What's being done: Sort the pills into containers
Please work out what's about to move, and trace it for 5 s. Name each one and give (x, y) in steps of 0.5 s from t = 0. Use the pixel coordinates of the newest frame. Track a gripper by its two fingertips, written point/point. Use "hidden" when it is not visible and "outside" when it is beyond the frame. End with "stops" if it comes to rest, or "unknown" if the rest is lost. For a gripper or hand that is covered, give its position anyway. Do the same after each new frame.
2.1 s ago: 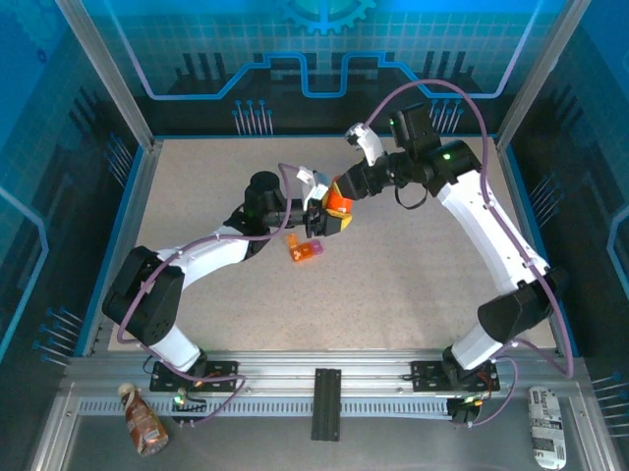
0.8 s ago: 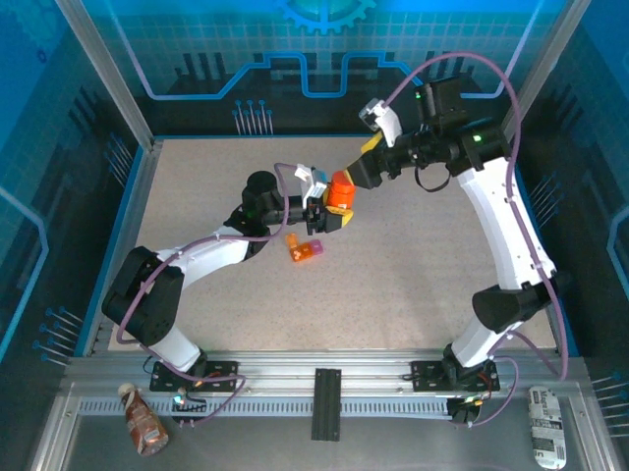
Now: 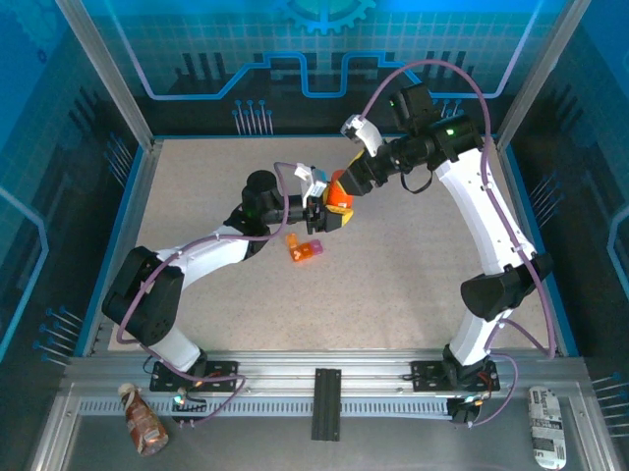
robot's right gripper: (338, 185)/(349, 171) (337, 186)/(347, 178) (329, 180)/(347, 176) (354, 156)/(372, 141) (336, 183)/(351, 164) (336, 185)/(349, 168) (333, 189)/(343, 178) (332, 187)/(346, 182) (342, 178)/(363, 164) (347, 178)/(363, 158) (341, 185)/(355, 167)

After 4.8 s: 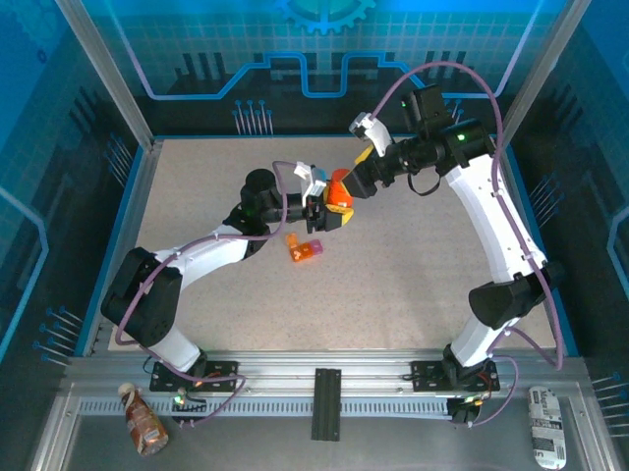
robot's right gripper: (342, 185)/(356, 166) (340, 185)/(353, 168) (338, 185)/(347, 176) (330, 184)/(343, 181) (337, 175)/(359, 167) (345, 173)/(356, 154) (336, 191)/(345, 172) (336, 189)/(344, 174) (336, 189)/(343, 178) (330, 190)/(343, 182) (328, 183)/(349, 175)

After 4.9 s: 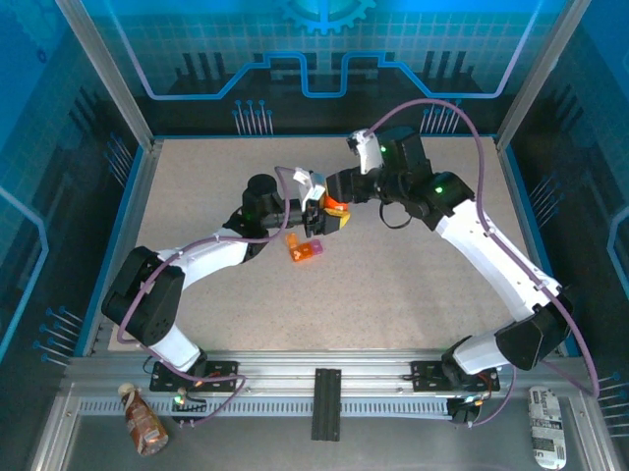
robot's right gripper: (328, 184)/(346, 177) (346, 169)/(363, 148) (337, 194)/(350, 172) (339, 189)/(346, 178) (336, 192)/(348, 185) (332, 186)/(354, 179) (345, 174)/(363, 155) (333, 188)/(347, 171) (335, 183)/(343, 174) (334, 184)/(348, 180) (343, 168)/(366, 158)

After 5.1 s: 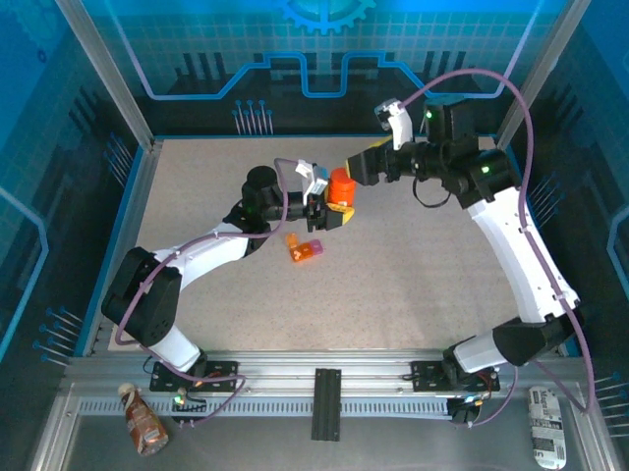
orange pill bottle: (341, 189) (341, 190) (339, 190) (347, 191) (365, 200) (370, 216) stops
robot's left gripper: (349, 195)/(352, 210) (349, 195)/(352, 211) (348, 196)/(352, 211) (340, 187)/(350, 216) (309, 182)/(329, 207) (286, 183)/(313, 201) (284, 187)/(312, 204) (276, 192)/(303, 202) (263, 197)/(290, 201) (262, 211)/(288, 214) (274, 218)/(276, 218)
robot's right gripper: (346, 164)/(368, 152) (333, 194)/(350, 176) (337, 187)/(346, 178) (343, 185)/(354, 179) (368, 199)/(380, 195) (365, 211)/(378, 207) (363, 213)/(385, 207) (354, 178)/(376, 171) (304, 241)/(322, 233) (306, 245)/(323, 238) (307, 247)/(324, 240)

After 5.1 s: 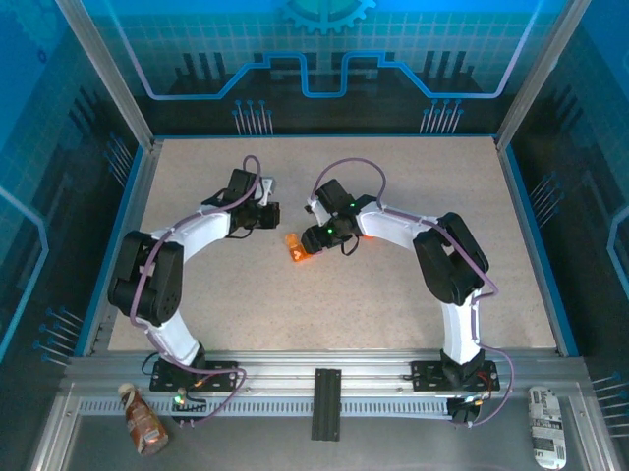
robot's left gripper: (276, 218)/(277, 218) (281, 225)/(281, 225) (286, 231)/(287, 231) (294, 232)/(295, 232) (298, 241)/(298, 240) (300, 248)/(301, 248) (301, 257)/(301, 257) (300, 259)/(301, 259) (300, 256)/(301, 256) (292, 238)/(297, 238) (287, 214)/(297, 214)
robot's right gripper: (308, 247)/(324, 241) (311, 250)/(327, 244) (311, 250)/(327, 244) (311, 250)/(327, 244) (311, 250)/(327, 244) (311, 251)/(327, 245) (310, 250)/(326, 244) (310, 249)/(326, 244) (309, 246)/(324, 241) (309, 243)/(324, 238) (304, 220)/(320, 216)

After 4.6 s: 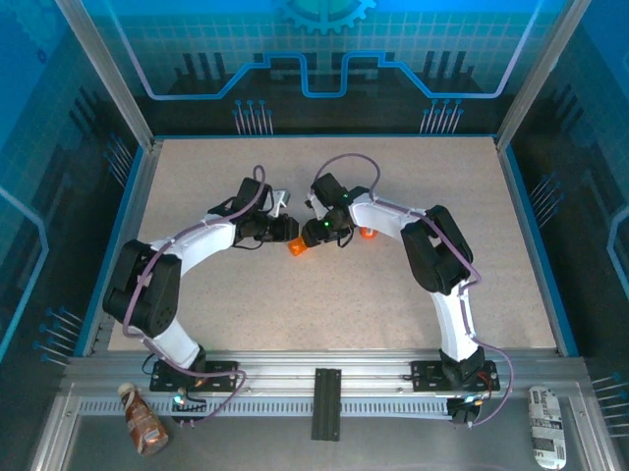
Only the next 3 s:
robot's left gripper: (291, 233)/(297, 233) (284, 209)/(298, 210) (249, 171)/(283, 178) (219, 198)/(255, 203) (196, 222)/(231, 221) (213, 225)/(245, 228) (207, 217)/(239, 218)
robot's right gripper: (309, 242)/(325, 237) (305, 216)/(322, 212) (379, 147)/(409, 149) (432, 189)/(467, 198) (435, 227)/(469, 234) (415, 226)/(449, 225) (406, 219)/(440, 215)

